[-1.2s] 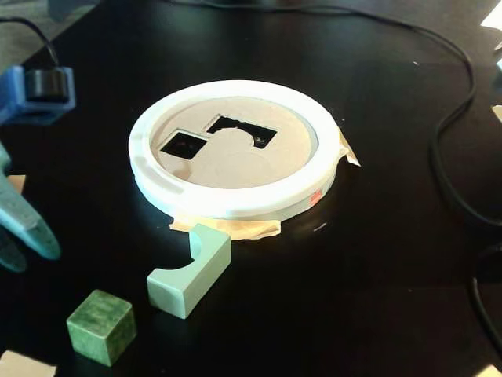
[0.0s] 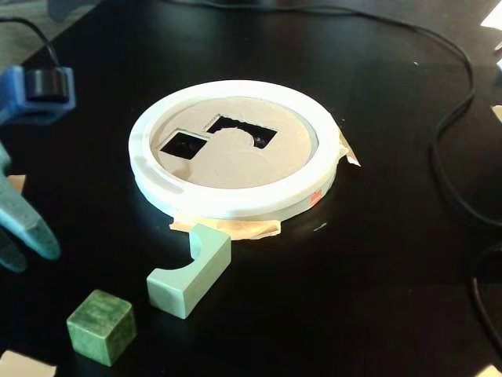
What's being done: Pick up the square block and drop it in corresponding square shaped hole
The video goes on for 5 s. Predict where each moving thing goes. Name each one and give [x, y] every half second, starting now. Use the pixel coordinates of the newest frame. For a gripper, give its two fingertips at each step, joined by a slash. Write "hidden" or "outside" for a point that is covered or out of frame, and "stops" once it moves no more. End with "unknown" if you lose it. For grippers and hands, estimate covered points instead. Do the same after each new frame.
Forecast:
dark green cube: [101, 327] [101, 327] [101, 327] [101, 327] [101, 327] [101, 327] [100, 326] [92, 323] [91, 274] [94, 194] [128, 120]
gripper: [48, 286]/[77, 276] [48, 286]/[77, 276] [48, 286]/[77, 276] [50, 268]/[76, 252] [49, 201]/[79, 178] [95, 278]/[154, 291] [76, 308]/[134, 334] [76, 312]/[116, 331] [75, 311]/[102, 324] [62, 229]/[88, 240] [106, 100]/[133, 102]

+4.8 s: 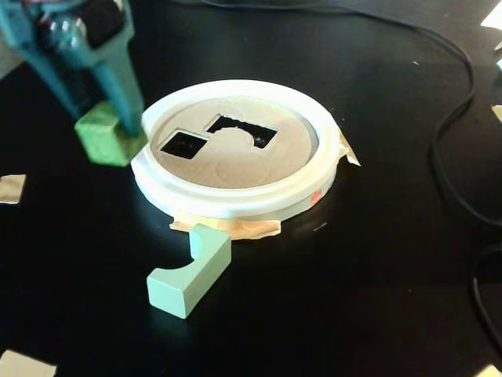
dark green cube: [111, 134] [155, 99] [169, 122] [184, 137] [184, 137] [184, 138] [185, 140] stops
gripper: [99, 135]/[126, 138] [142, 101]/[168, 101] [158, 121]/[182, 120] [158, 123]/[193, 124] [153, 117]/[211, 116] [175, 119]/[232, 116] [179, 143]/[235, 143] [170, 138]/[228, 139] [136, 116]/[201, 120] [46, 187]/[99, 193] [44, 257]/[80, 233]

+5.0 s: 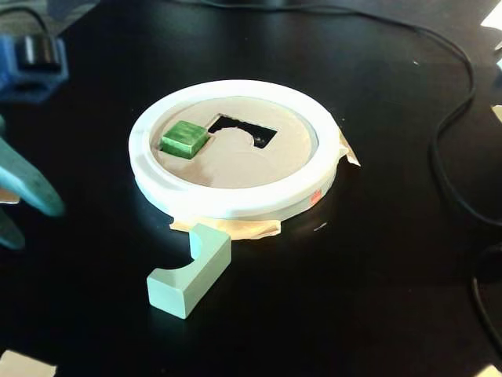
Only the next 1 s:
gripper: [44, 257]/[80, 233] [51, 285]/[92, 266] [52, 285]/[93, 266]

